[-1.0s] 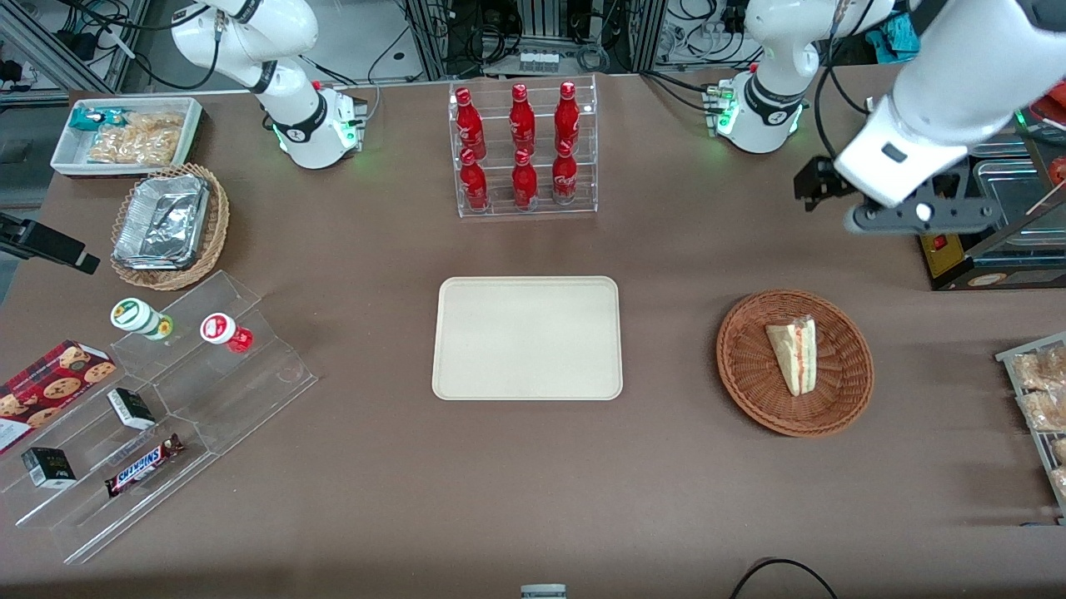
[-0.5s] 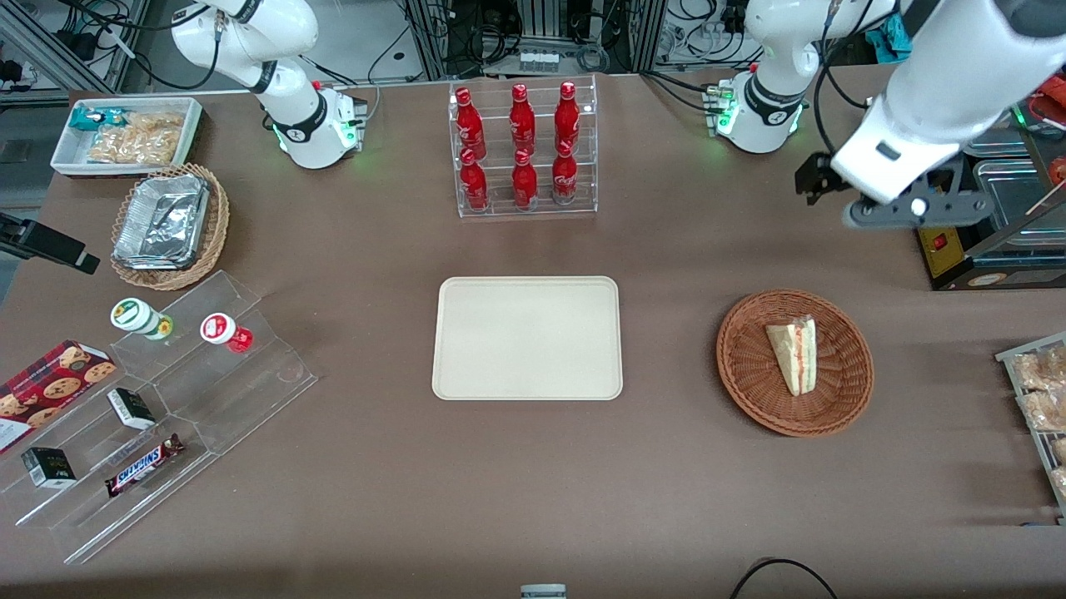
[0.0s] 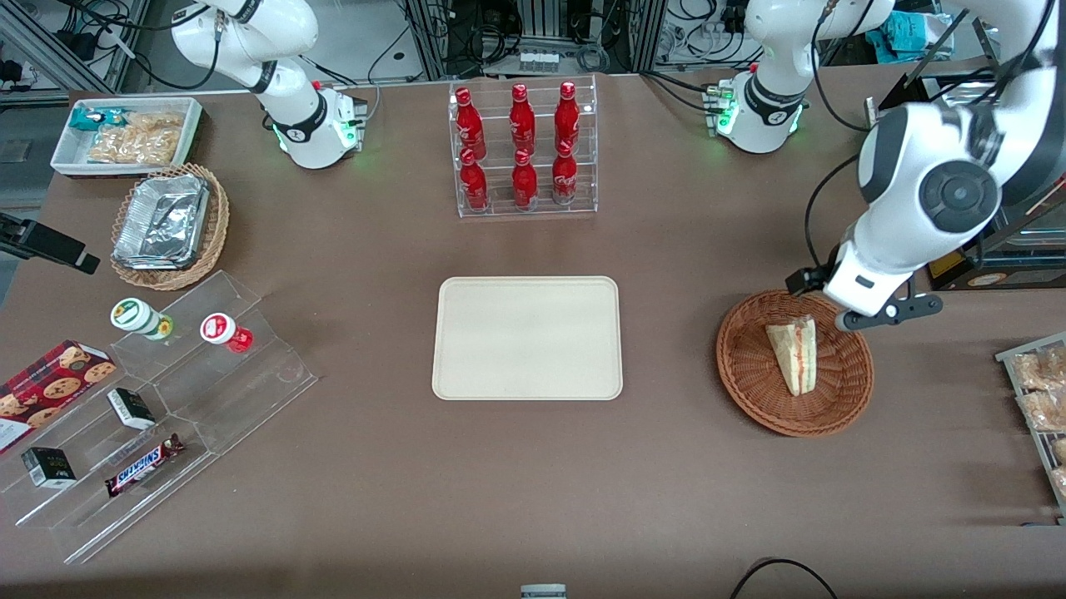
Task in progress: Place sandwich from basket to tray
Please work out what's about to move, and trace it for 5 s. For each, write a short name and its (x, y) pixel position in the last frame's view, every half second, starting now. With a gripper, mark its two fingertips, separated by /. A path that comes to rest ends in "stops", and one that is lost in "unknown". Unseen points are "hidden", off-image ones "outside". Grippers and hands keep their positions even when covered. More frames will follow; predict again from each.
wrapped triangular sandwich: (794, 354) (794, 354) (794, 355) (794, 359) (764, 355) (625, 319) (550, 323) (525, 328) stops
gripper: (799, 293)/(853, 280) (773, 327)/(816, 309) (771, 337)/(811, 319) (780, 340)/(795, 334) (767, 329)/(775, 326) (608, 273)/(616, 271) (522, 292)/(529, 290) (514, 313)/(539, 309) (613, 312)/(669, 297) (784, 272)/(850, 254) (806, 220)/(874, 201)

